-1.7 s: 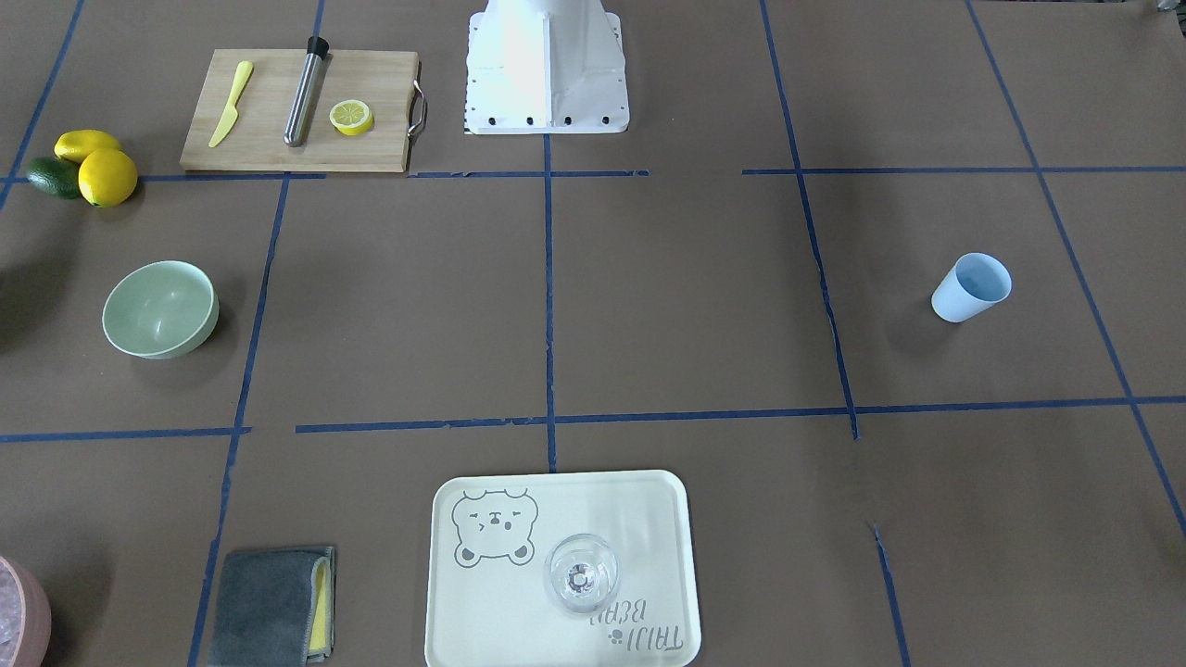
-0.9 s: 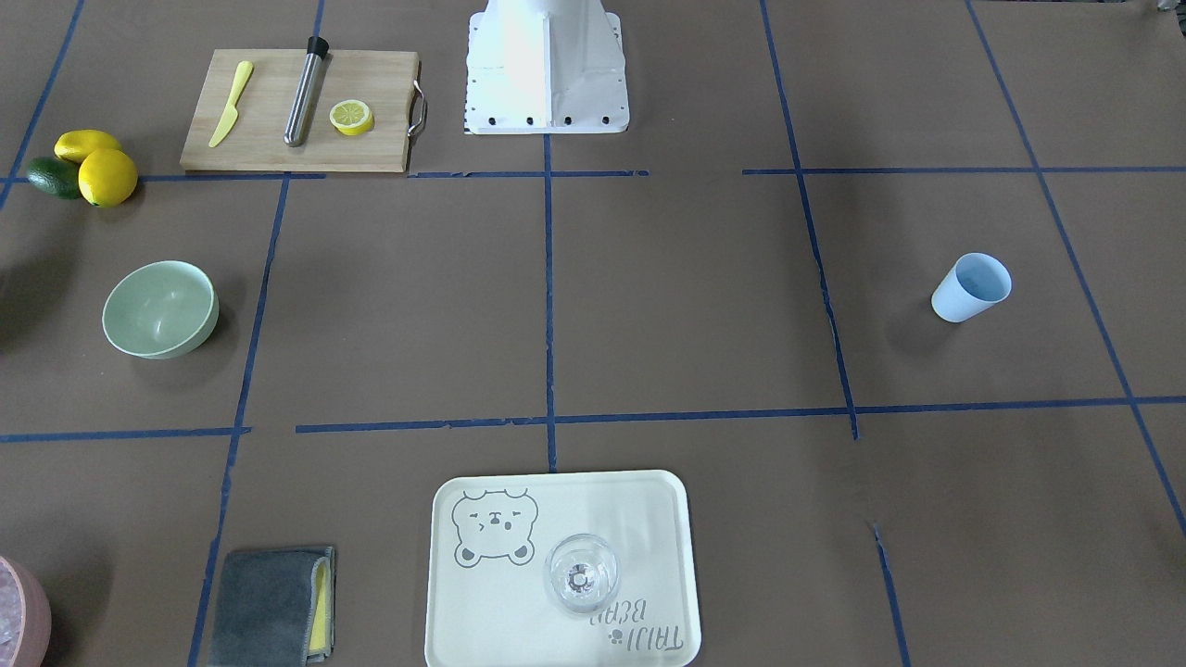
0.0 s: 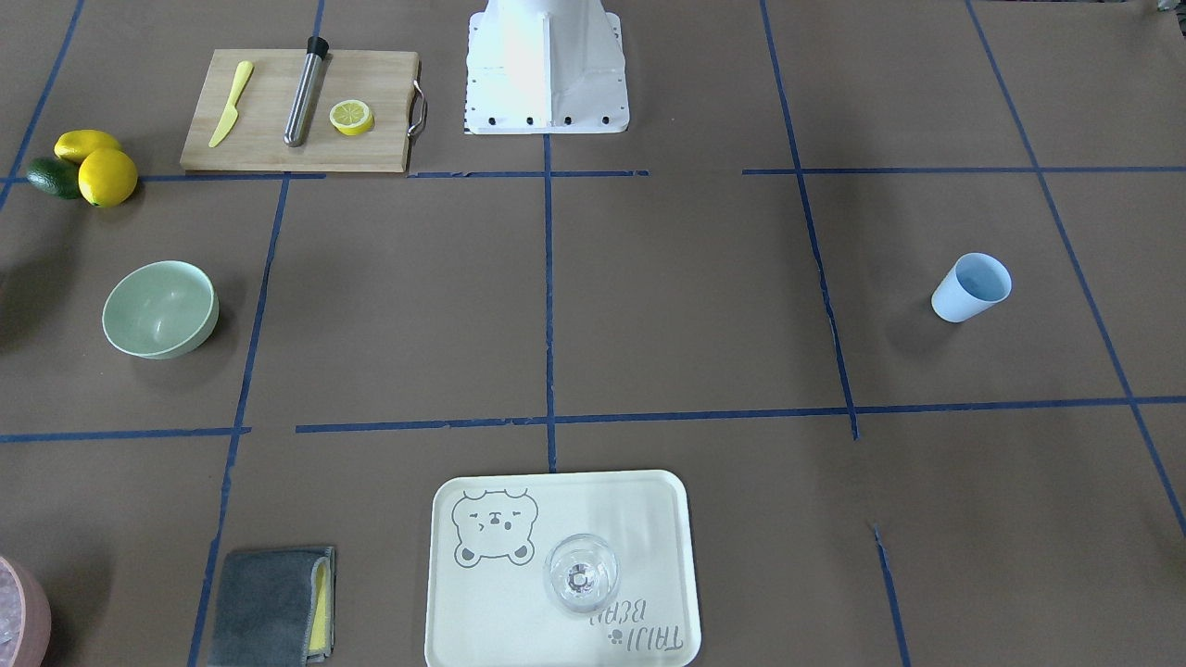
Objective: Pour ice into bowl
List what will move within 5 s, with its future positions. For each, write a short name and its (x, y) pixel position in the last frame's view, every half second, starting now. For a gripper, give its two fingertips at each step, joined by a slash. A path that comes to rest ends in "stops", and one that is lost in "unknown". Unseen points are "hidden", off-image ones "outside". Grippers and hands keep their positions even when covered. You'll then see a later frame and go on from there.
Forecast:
green bowl: (159, 309) (159, 309) (159, 309) (159, 309) (178, 312) (209, 317) (290, 316) (470, 302) (641, 290) (672, 299) (674, 300)
robot's right gripper: outside (7, 271)/outside (134, 299)/(63, 324) (136, 308)/(79, 326) (119, 319)/(102, 324) (130, 328)/(127, 329) (262, 340)/(259, 341) (445, 313)/(443, 313) (592, 296)/(590, 296) (639, 300)/(626, 300) (650, 309)/(588, 313)

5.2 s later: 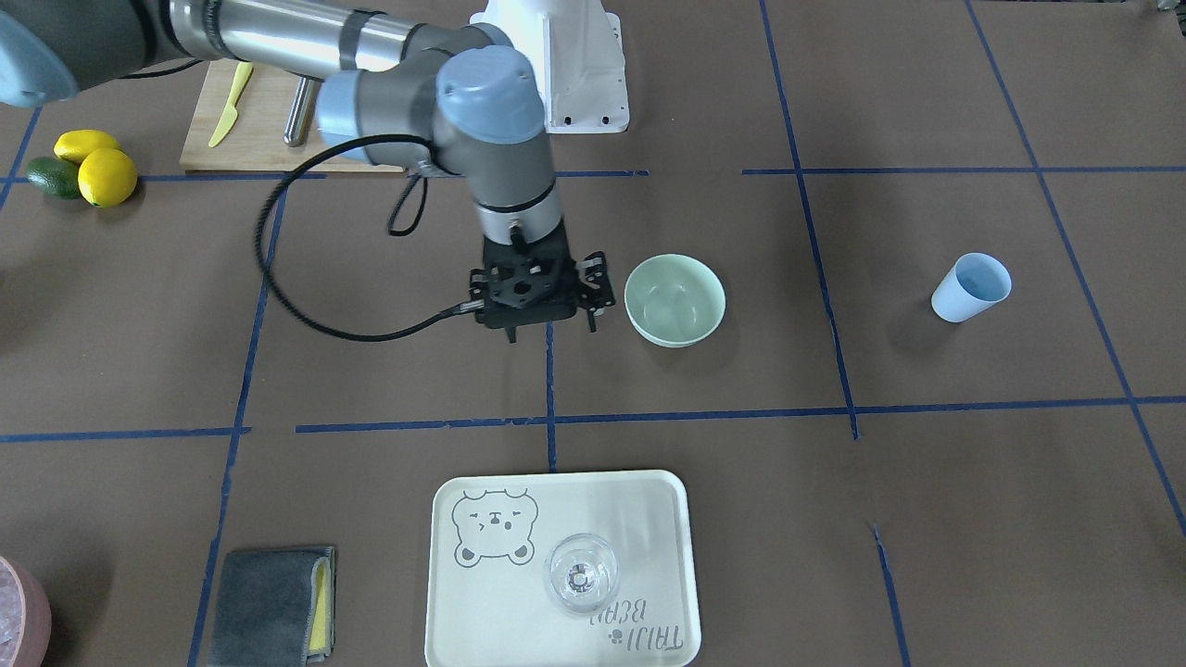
robot's left gripper: outside outside outside outside/(1154, 251) (1110, 288)/(1036, 267) (1056, 257)/(990, 246) (1021, 252)/(961, 246) (1020, 256)/(961, 253) (998, 283)/(940, 282) (992, 289)/(935, 288) (993, 292)/(937, 292)
robot's right gripper: (585, 330)/(510, 340) (280, 369)/(195, 401) outside outside outside outside outside outside outside stops

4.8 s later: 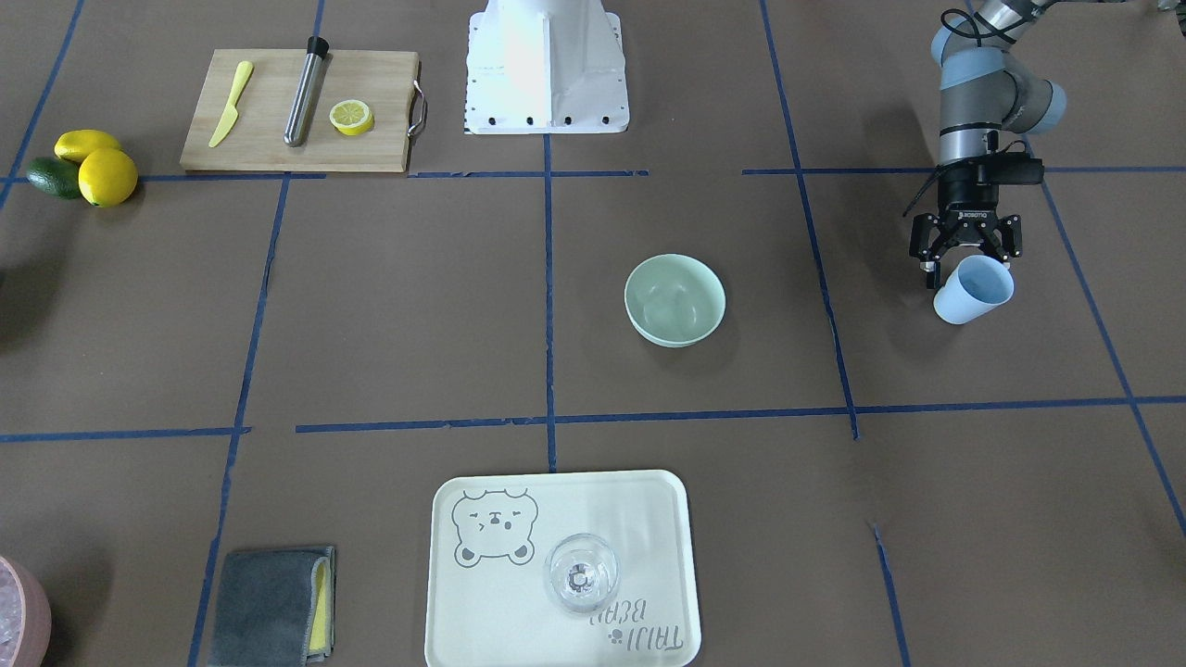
light blue cup: (973, 289) (973, 289) (973, 289) (973, 290) (974, 290) (970, 289) (946, 276) (921, 264) (879, 276) (837, 288) (799, 298)
ice cubes: hidden hidden hidden hidden hidden hidden hidden (919, 265) (879, 278) (856, 285) hidden
robot's left gripper: (992, 291)/(936, 291) (997, 294)/(941, 295) (995, 300)/(939, 301) (999, 303)/(943, 304) (997, 308)/(943, 309) (990, 312)/(947, 313) (981, 299)/(930, 296) (952, 289)/(895, 286) (890, 309)/(835, 307) (835, 318)/(785, 317) (817, 322)/(779, 324)

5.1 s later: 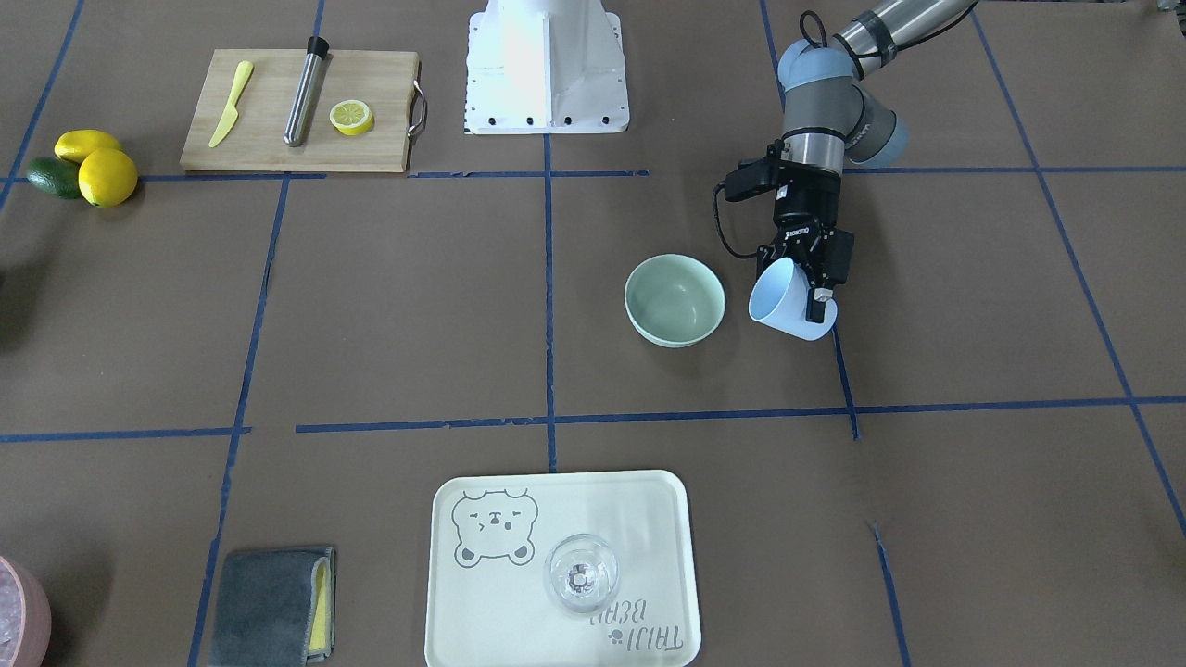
light blue cup: (791, 300) (770, 296) (750, 286) (741, 282) (735, 281) (730, 278) (727, 267) (724, 257) (721, 248) (715, 241) (784, 250)
robot's left gripper: (816, 323)/(780, 325) (780, 316)/(755, 321) (755, 300)/(743, 310) (736, 294)/(737, 306) (730, 294)/(741, 306) (729, 294)/(744, 306) (729, 292)/(744, 305) (737, 270)/(732, 288) (738, 264)/(698, 271) (721, 269)/(669, 253) (789, 289)/(739, 274)

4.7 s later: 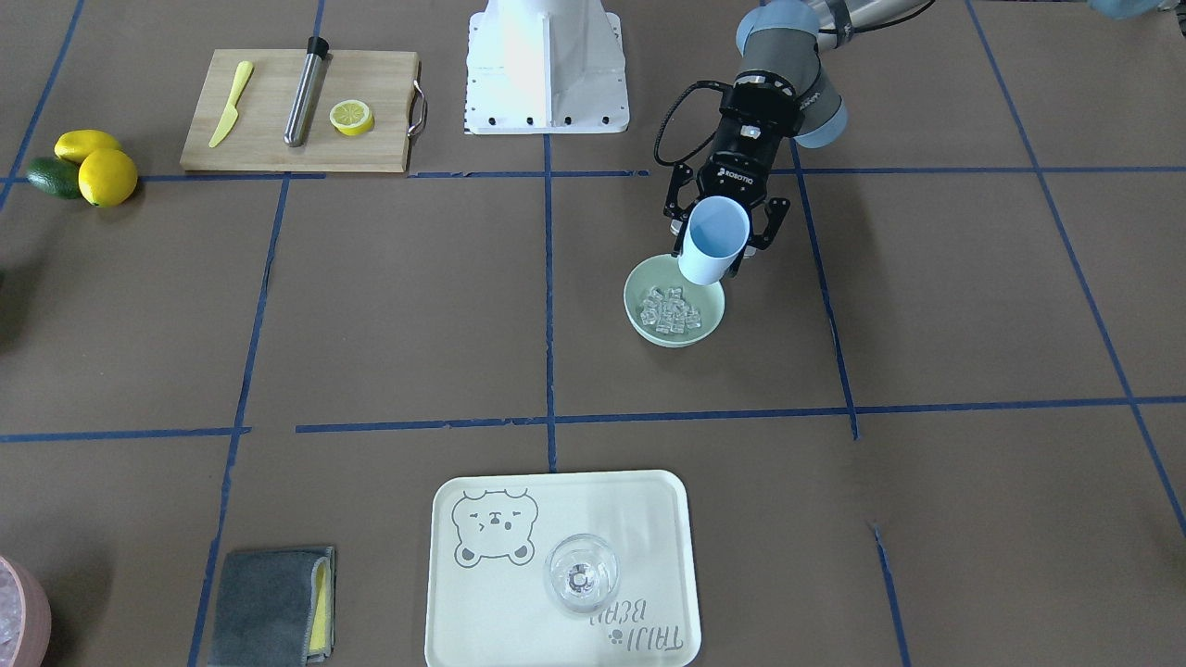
light blue cup: (713, 239) (822, 256) (931, 272) (1003, 286) (1008, 292) (1006, 295) (998, 295) (989, 301) stops
robot's left gripper: (732, 274)/(680, 256) (841, 298)/(791, 286) (973, 301)/(926, 297) (1023, 311)/(979, 311) (1030, 316)/(986, 318) (1025, 317)/(981, 319) (1017, 316)/(973, 318) (1019, 312)/(964, 314) (1025, 307)/(965, 309) (1043, 286)/(975, 282) (1105, 296)/(1023, 285)

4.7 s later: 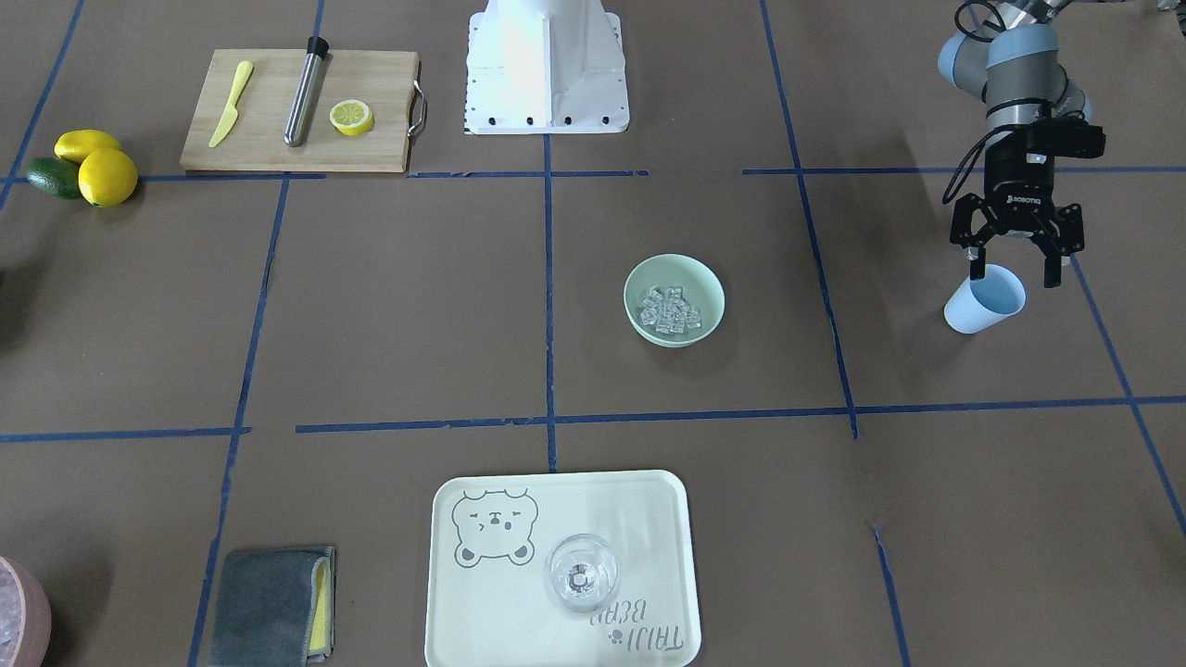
robot's left gripper: (1056, 287)/(985, 280) (1158, 300)/(1067, 287) outside outside outside outside outside outside stops
robot's right gripper: outside outside outside outside outside (211, 257)/(139, 303) (424, 242)/(353, 279) (572, 230)/(499, 257) (660, 285)/(592, 297) (657, 312)/(599, 320) (637, 315)/(623, 317)

